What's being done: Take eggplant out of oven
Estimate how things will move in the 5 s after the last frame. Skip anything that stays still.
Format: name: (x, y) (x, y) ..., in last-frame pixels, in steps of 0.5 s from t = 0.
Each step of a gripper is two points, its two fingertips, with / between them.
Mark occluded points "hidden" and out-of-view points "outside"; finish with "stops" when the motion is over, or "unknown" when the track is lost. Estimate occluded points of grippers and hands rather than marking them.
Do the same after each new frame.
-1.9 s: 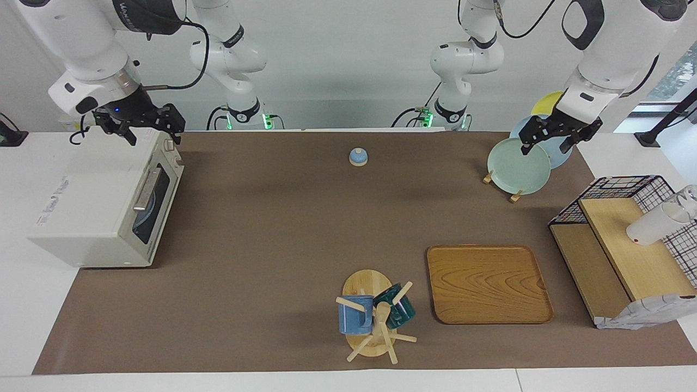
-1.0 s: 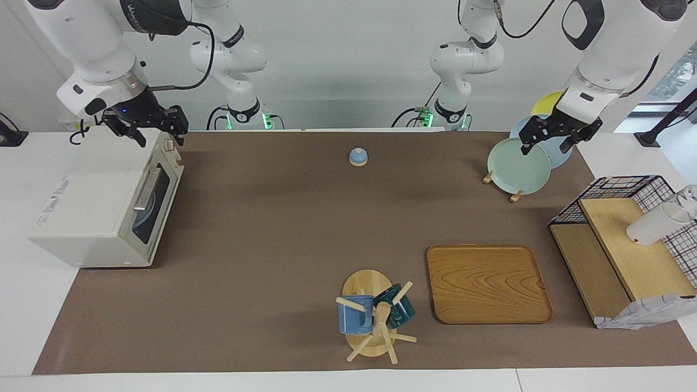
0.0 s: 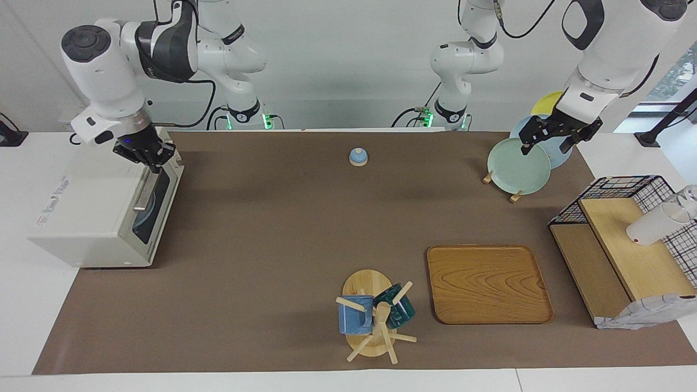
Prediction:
oven door: (153, 204) (153, 204) (153, 204) (164, 207) (180, 213) (189, 219) stops
robot's right gripper: (156, 170)/(156, 171) (148, 182)/(148, 182) (154, 185)/(155, 185) (179, 191)/(179, 191) (212, 210)/(212, 210) (222, 221)/(222, 221) (233, 219)/(240, 219) (193, 200)/(213, 201) (183, 204)/(201, 204) stops

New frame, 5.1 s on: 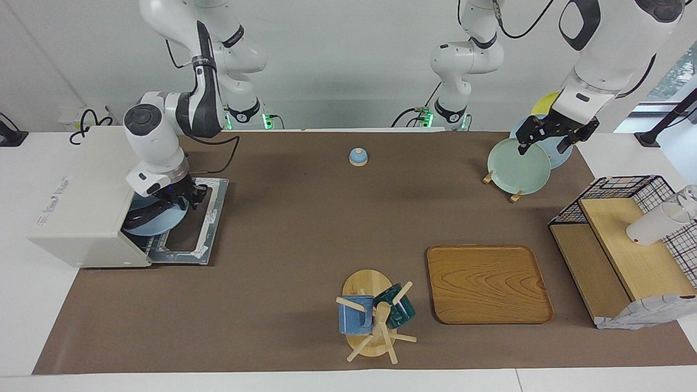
light blue plate: (156, 208) (155, 209) (208, 209) (273, 201) (336, 210) (356, 211) (361, 219) stops
dark purple eggplant: (153, 210) (150, 212) (204, 212) (269, 204) (333, 212) (353, 213) (360, 219) stops
robot's left gripper: (524, 151)/(560, 149) (524, 152)/(560, 150) (523, 152)/(559, 150) (531, 152)/(566, 149) (532, 152)/(568, 149) (531, 156)/(567, 153) (532, 157)/(568, 154) (520, 160)/(555, 159) (480, 179)/(514, 179) (433, 207)/(458, 195) (401, 220)/(406, 195)
robot's right gripper: (183, 207)/(195, 207) (187, 206)/(188, 206) (236, 199)/(236, 198) (309, 196)/(309, 196) (371, 209)/(372, 209) (386, 211)/(387, 211) (386, 217)/(395, 217) (345, 204)/(358, 205) (264, 195)/(265, 195) (240, 208)/(240, 208) (234, 210)/(234, 210)

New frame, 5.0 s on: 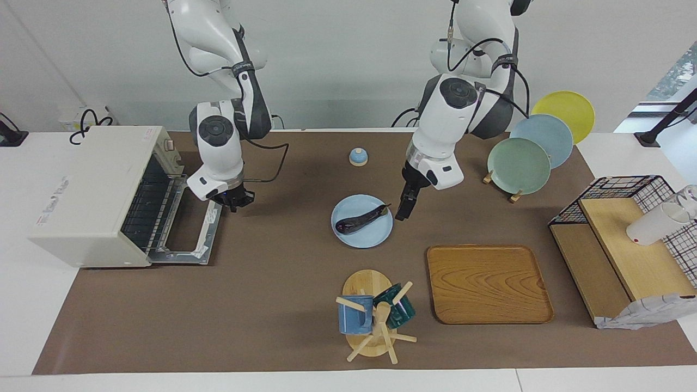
oven door: (190, 220) (190, 220) (190, 220) (189, 220) (182, 214) (170, 209) (159, 205) (153, 204) stops
dark purple eggplant: (362, 220) (362, 220) (362, 220) (362, 220) (362, 222) (369, 225) (387, 221) (421, 221) (468, 229) (492, 253) (493, 273)
robot's left gripper: (401, 219)/(407, 195) (386, 225)/(378, 200) (377, 231)/(363, 209) (377, 233)/(361, 212) (377, 235)/(363, 216) (373, 231)/(369, 225) (385, 227)/(383, 220) (432, 234)/(434, 227) (482, 240)/(489, 235) (493, 269)/(501, 266) (491, 287)/(500, 285)
robot's right gripper: (234, 210)/(234, 210) (227, 213)/(227, 213) (225, 215)/(226, 215) (222, 215)/(223, 215) (211, 204)/(211, 204) (186, 190)/(186, 190) (162, 183)/(162, 183) (152, 161)/(152, 161) (159, 142)/(159, 142) (159, 145)/(169, 144) (144, 140)/(183, 138)

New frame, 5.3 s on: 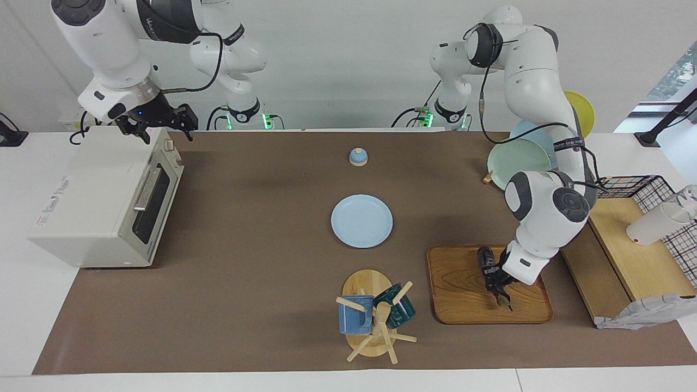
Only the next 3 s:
robot's left gripper: (491, 288)/(500, 287) (489, 285)/(514, 282) (526, 231)/(560, 225) (530, 167)/(566, 161) (511, 160)/(545, 155) (515, 152)/(547, 148) (515, 151)/(548, 147)

